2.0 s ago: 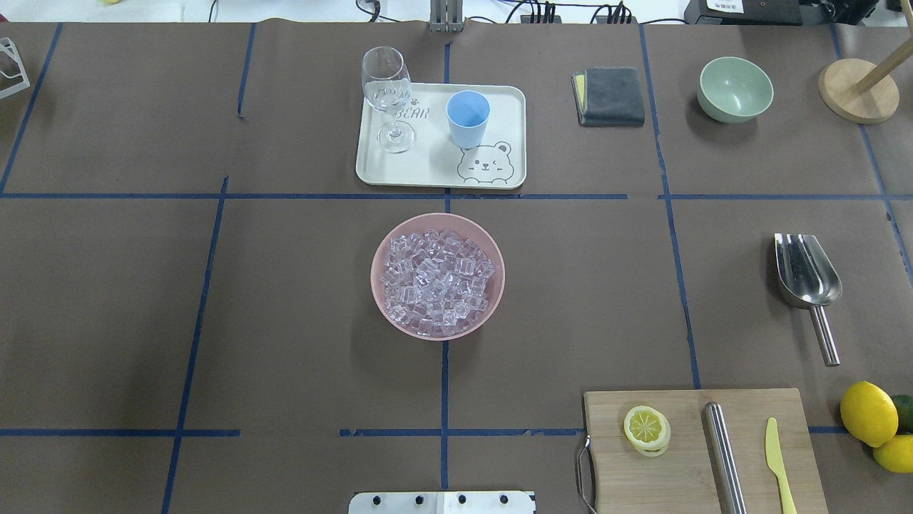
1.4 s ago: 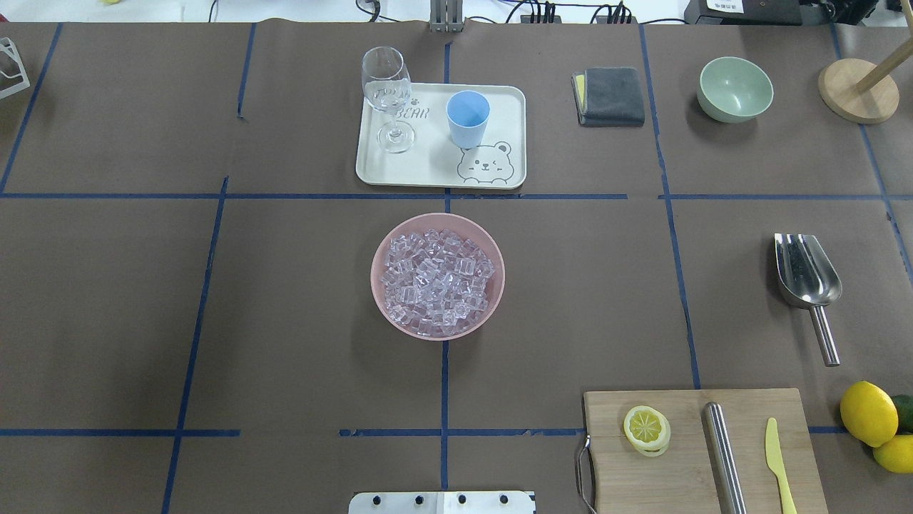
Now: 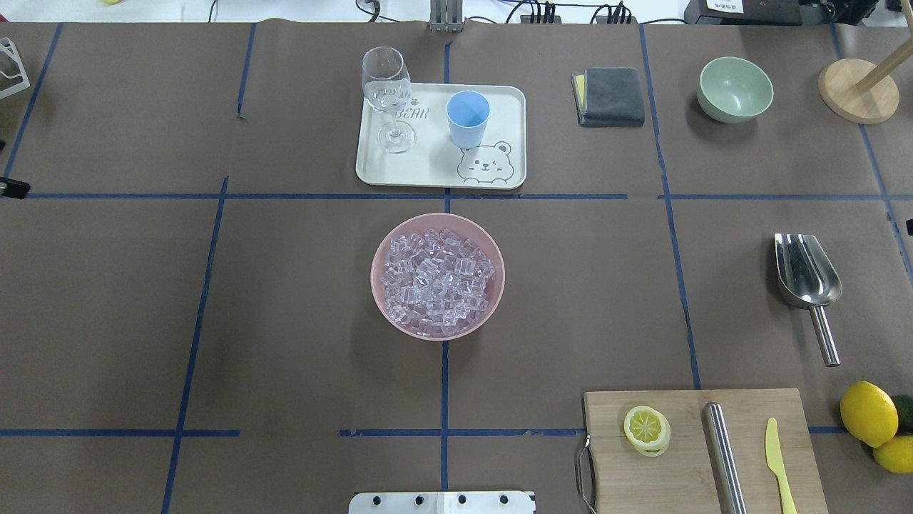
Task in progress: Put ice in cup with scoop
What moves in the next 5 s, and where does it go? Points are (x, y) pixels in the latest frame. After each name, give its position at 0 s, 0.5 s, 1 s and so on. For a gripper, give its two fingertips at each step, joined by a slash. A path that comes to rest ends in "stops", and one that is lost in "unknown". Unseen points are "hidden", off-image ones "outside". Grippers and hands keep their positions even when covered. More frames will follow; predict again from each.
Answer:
metal scoop: (810, 283) (810, 283) (810, 283) (810, 283) (810, 283) (810, 283) (812, 275) (816, 263) (820, 244) (818, 209) (795, 179)
robot's left gripper: (3, 150)/(25, 191) (104, 187)/(113, 232) (132, 178)/(138, 225) (145, 171)/(150, 219) (153, 174)/(158, 221) (154, 174)/(158, 222) (155, 173)/(159, 221) (156, 172)/(160, 221) stops
robot's right gripper: (907, 231)/outside (856, 258)/(904, 266) (798, 287)/(850, 294) (790, 319)/(845, 325) (782, 332)/(837, 338) (782, 335)/(832, 340) (792, 338)/(813, 340) (801, 332)/(814, 333) (809, 294)/(822, 295) (810, 263)/(823, 261) (821, 233)/(832, 225)

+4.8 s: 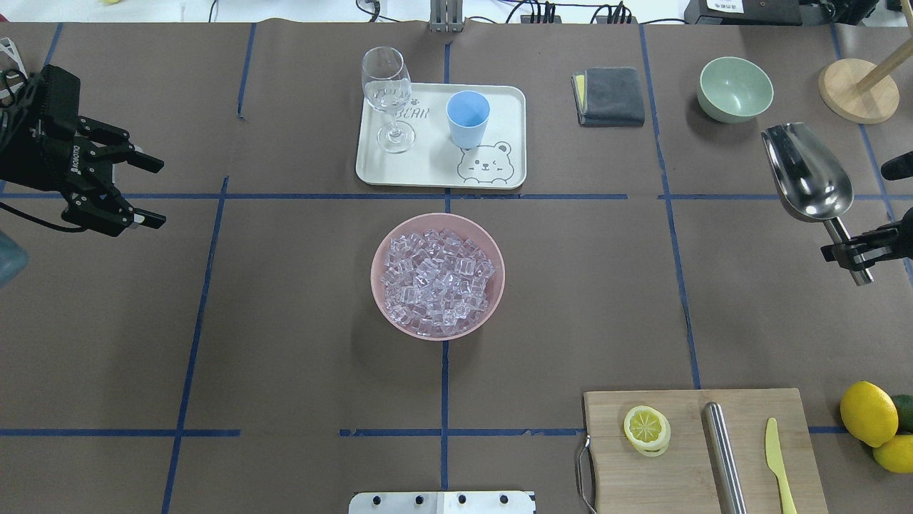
metal scoop: (813, 186) (772, 170) (731, 155) (695, 188) (671, 215) (652, 221) (632, 228) (609, 236) (587, 244) (563, 245) (544, 244)
robot's left gripper: (162, 171)/(164, 222) (164, 171)/(165, 223) (185, 182)/(185, 233) (263, 205)/(263, 257) (332, 236)/(335, 289) (352, 259)/(355, 312) (355, 257)/(358, 308) (368, 255)/(369, 306) stops
robot's right gripper: (821, 253)/(833, 248) (815, 201)/(827, 192) (780, 189)/(789, 177) (764, 234)/(770, 220) (744, 242)/(748, 227) (729, 244)/(731, 228) (717, 248)/(719, 232) (703, 253)/(704, 237) (669, 256)/(668, 240) (629, 240)/(627, 225) (599, 238)/(597, 223)

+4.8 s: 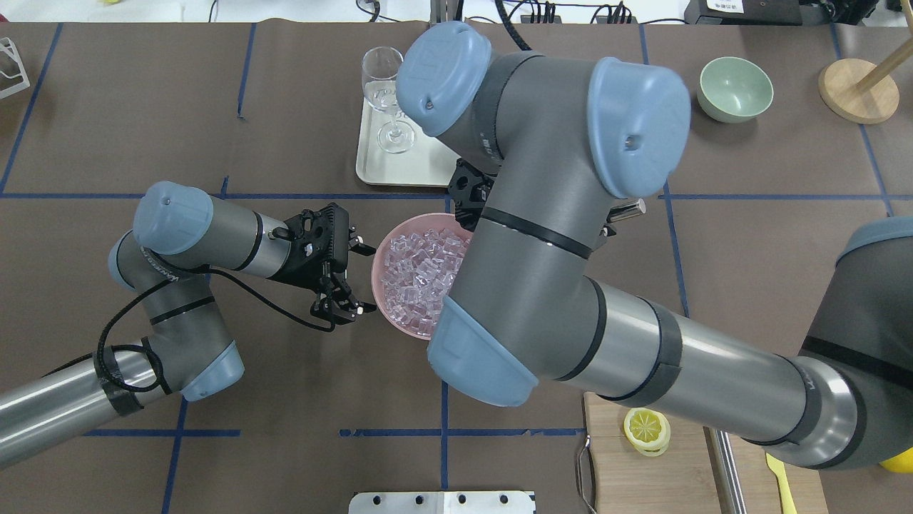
metal scoop: (549, 243) (538, 245) (525, 249) (515, 259) (503, 269) (487, 275) (474, 277) (465, 277) (471, 282) (464, 276) (455, 268)
clear ice cube: (394, 290) (394, 290) hidden hidden hidden hidden (381, 284) (374, 281) (355, 287) stops
robot's right gripper: (608, 234)/(606, 219) (598, 239)/(595, 225) (589, 230)/(586, 216) (581, 240)/(578, 227) (572, 250)/(569, 236) (563, 253)/(560, 239) (550, 260)/(547, 247) (552, 266)/(549, 254) (560, 277)/(557, 264) (539, 287)/(538, 274) (522, 283)/(522, 270)

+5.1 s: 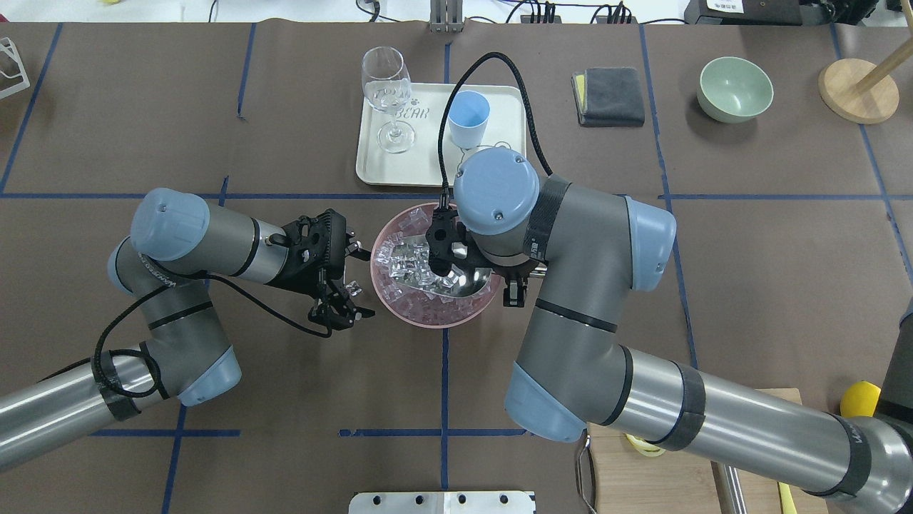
metal scoop: (454, 267) (462, 233) (493, 184) (514, 152) (536, 119) (543, 102) (537, 99) (531, 97) stops
robot's left gripper: (371, 261)/(371, 313) (371, 260)/(370, 313) (371, 260)/(370, 312) (341, 233)/(343, 285) (247, 172)/(257, 225) (150, 101)/(184, 149) (94, 72)/(137, 115) (66, 68)/(110, 109) stops
robot's right gripper: (520, 282)/(520, 269) (525, 264)/(527, 251) (556, 226)/(559, 214) (606, 178)/(612, 166) (597, 157)/(605, 147) (587, 151)/(595, 141) (568, 158)/(576, 149) (569, 146)/(577, 136) (588, 131)/(595, 120) (593, 124)/(599, 112) (602, 119)/(608, 107)

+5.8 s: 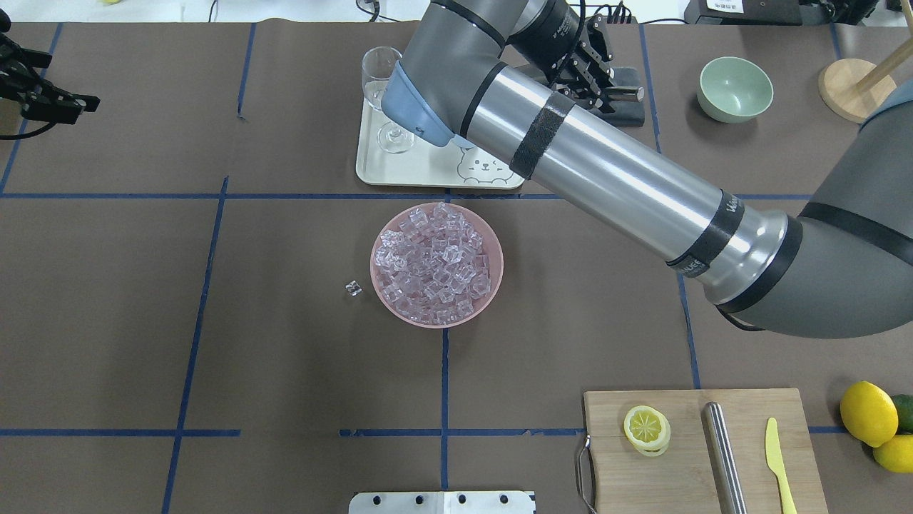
metal scoop: (531, 97) (568, 100) (605, 104) (668, 102) (759, 96) (805, 121) (838, 155) (826, 185) (804, 214) (782, 243) (772, 258)
robot's left gripper: (47, 61)/(91, 102) (42, 57)/(87, 98) (13, 57)/(61, 95) outside/(22, 122) outside outside outside outside stops
robot's right gripper: (612, 111)/(617, 99) (620, 119)/(625, 106) (652, 139)/(658, 127) (719, 147)/(725, 136) (799, 159)/(809, 150) (848, 186)/(861, 179) (847, 228)/(861, 226) (833, 243)/(847, 244) (806, 280)/(819, 281) (778, 309)/(791, 309) (775, 322)/(789, 322)

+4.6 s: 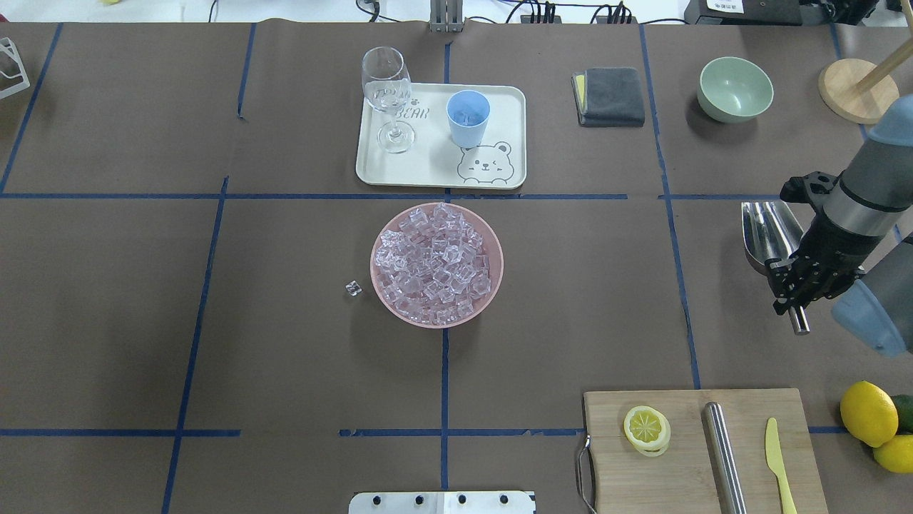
metal scoop: (776, 251) (770, 260) (765, 269) stops
robot's right gripper: (776, 312)/(789, 313) (774, 325)/(787, 325) (767, 329)/(785, 329) (752, 312)/(802, 312) (809, 216)/(865, 220) outside outside outside outside outside outside

